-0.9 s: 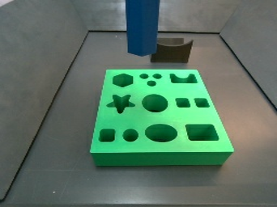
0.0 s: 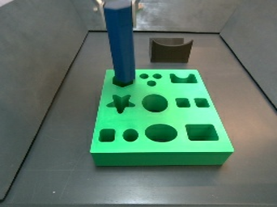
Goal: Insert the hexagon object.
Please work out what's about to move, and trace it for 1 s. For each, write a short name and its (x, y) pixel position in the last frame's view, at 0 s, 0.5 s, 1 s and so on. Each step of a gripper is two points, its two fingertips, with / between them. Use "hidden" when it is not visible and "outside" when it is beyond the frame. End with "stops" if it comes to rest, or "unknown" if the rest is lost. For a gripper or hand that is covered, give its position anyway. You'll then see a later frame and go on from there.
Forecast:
blue hexagonal peg: (121, 43) (119, 50) (123, 64)
robot gripper: (106, 29)/(135, 27) (103, 36)/(132, 35) (109, 51)/(135, 49)

